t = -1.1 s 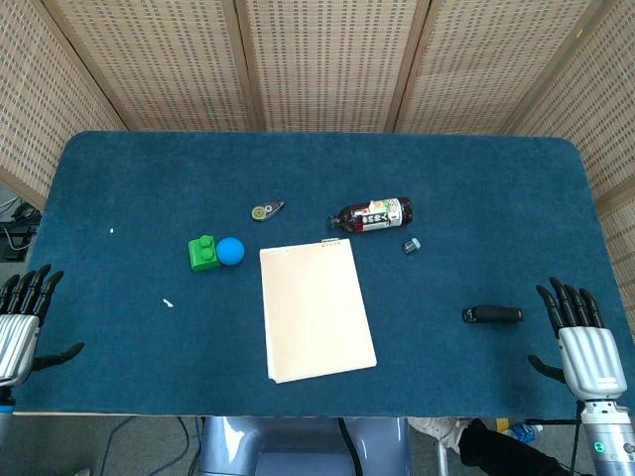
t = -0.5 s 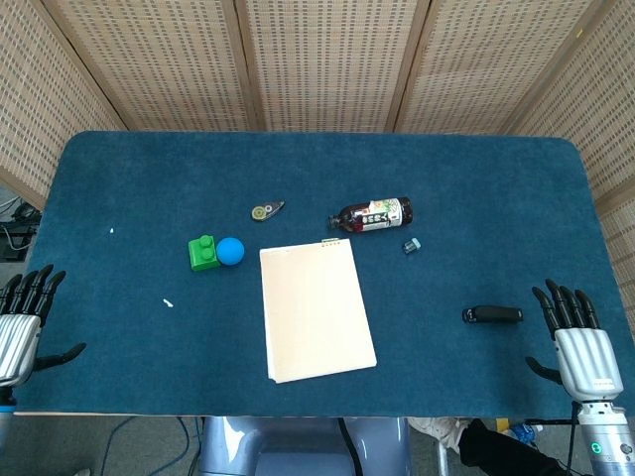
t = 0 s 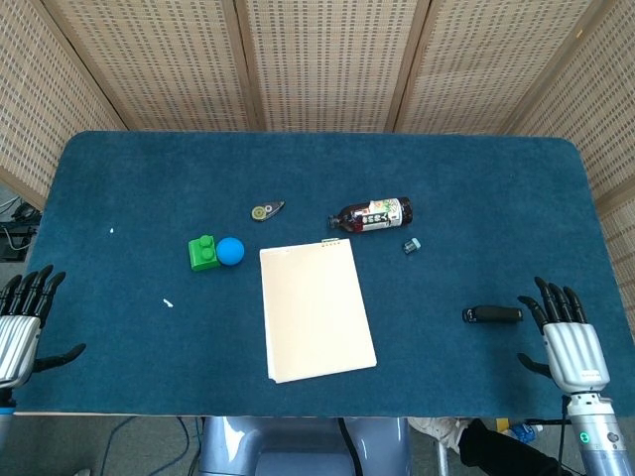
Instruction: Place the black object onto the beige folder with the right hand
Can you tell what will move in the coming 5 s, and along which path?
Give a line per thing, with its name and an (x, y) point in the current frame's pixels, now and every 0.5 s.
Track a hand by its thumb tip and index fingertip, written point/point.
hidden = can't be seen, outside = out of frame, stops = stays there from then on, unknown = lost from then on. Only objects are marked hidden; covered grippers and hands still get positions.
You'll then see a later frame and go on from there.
black stapler: (493, 314) (493, 314) (493, 314) (493, 314) (482, 310) (437, 306) (379, 315) (337, 327) (320, 343) (319, 350) (319, 350)
right hand: (518, 354)/(519, 297) (504, 342)/(502, 301) (500, 334)/(499, 298) (499, 328)/(501, 300) (487, 320)/(489, 299) (444, 317)/(443, 297) (387, 325)/(381, 302) (345, 336)/(334, 307) (329, 351)/(316, 319) (338, 348)/(317, 299) (418, 336)/(396, 271)

